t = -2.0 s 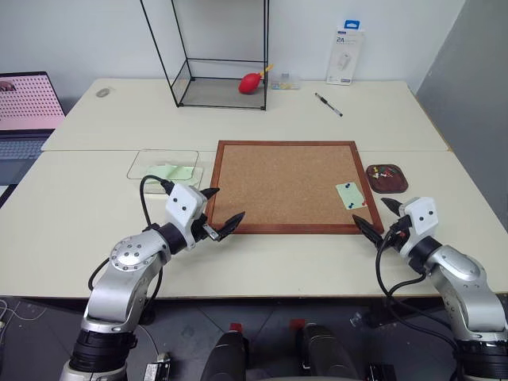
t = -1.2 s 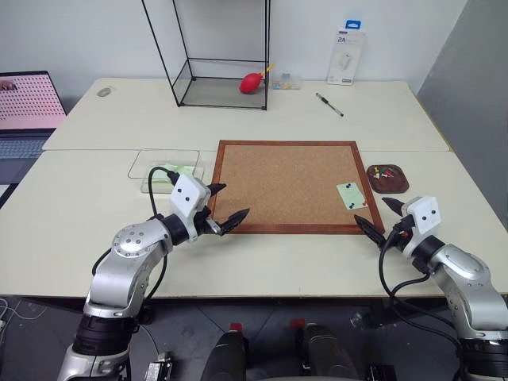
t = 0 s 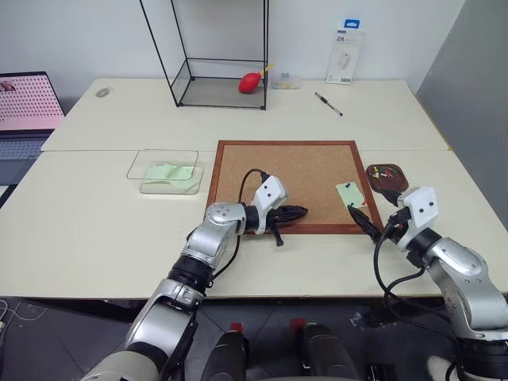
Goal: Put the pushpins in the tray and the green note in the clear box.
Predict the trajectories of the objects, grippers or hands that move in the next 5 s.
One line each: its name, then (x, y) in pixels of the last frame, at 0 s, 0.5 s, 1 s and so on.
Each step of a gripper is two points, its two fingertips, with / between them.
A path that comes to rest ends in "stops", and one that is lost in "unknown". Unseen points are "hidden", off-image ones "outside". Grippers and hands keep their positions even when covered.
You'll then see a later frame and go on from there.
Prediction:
right gripper: (348, 206)/(378, 190) (341, 191)/(366, 182) (342, 184)/(356, 179) (346, 182)/(349, 179) (347, 178)/(351, 175) (343, 187)/(354, 180) (347, 187)/(349, 183) (347, 184)/(349, 182) (364, 178)/(366, 176) (383, 180)/(386, 178) (379, 184)/(394, 175)

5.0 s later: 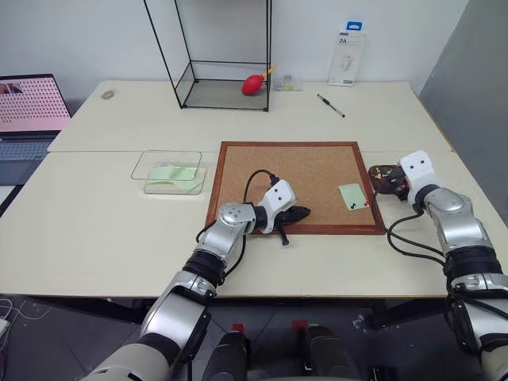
red pushpin: (364, 204) (364, 204) (364, 204) (364, 203) (370, 196) (387, 176) (389, 174) hidden (390, 173) stops
right gripper: (379, 184)/(394, 175) (371, 198)/(388, 190) (361, 204)/(378, 198) (363, 204)/(365, 201) (368, 196)/(371, 193) (387, 178)/(389, 175) (387, 176)/(391, 172) (391, 178)/(407, 171) (347, 212)/(368, 202) (349, 208)/(359, 202) (349, 203)/(352, 201)

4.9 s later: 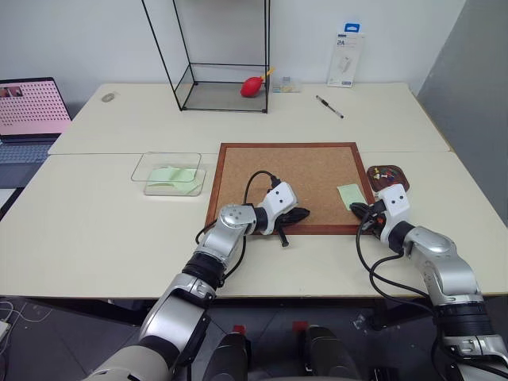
green note: (352, 197) (350, 190) (351, 181) (343, 181) (339, 178) (334, 176) (332, 177) (330, 178) (328, 180) (323, 182) (316, 181)
blue pushpin: (352, 206) (348, 190) (349, 183) (340, 184) (336, 182) (330, 180) (328, 179) (327, 179) (330, 173) (335, 165) hidden
left gripper: (310, 210)/(310, 213) (309, 211)/(310, 214) (304, 204)/(306, 209) (296, 190)/(309, 200) (303, 178)/(324, 191) (314, 166)/(330, 192) (323, 167)/(332, 190) (327, 174)/(329, 181) (327, 178)/(328, 180) (322, 180)/(324, 183) (314, 181)/(316, 183)
right gripper: (350, 206)/(352, 204) (347, 191)/(348, 188) (347, 184)/(349, 181) (337, 185)/(340, 181) (333, 183)/(336, 180) (328, 181)/(330, 177) (326, 180)/(328, 177) (325, 180)/(327, 177) (328, 174)/(330, 171) (336, 167)/(339, 164) (355, 172)/(358, 169)

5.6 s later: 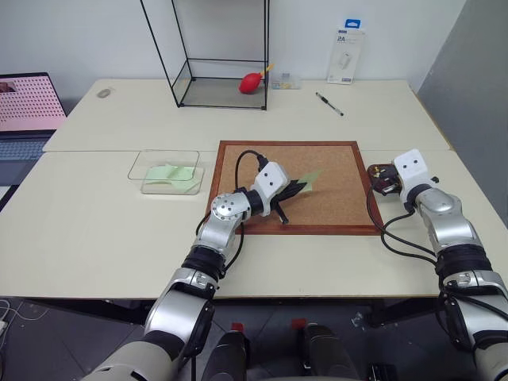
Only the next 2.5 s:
green note: (308, 181) (278, 167) (243, 148) (207, 158) (190, 166) (179, 171)
left gripper: (305, 181)/(307, 183) (276, 168)/(278, 170) (241, 151)/(243, 153) (199, 150)/(209, 153) (175, 146)/(194, 149) (173, 129)/(198, 142)
right gripper: (377, 178)/(380, 175) (349, 176)/(361, 160) (317, 172)/(334, 144) (300, 185)/(314, 158) (290, 189)/(303, 162) (294, 182)/(311, 156)

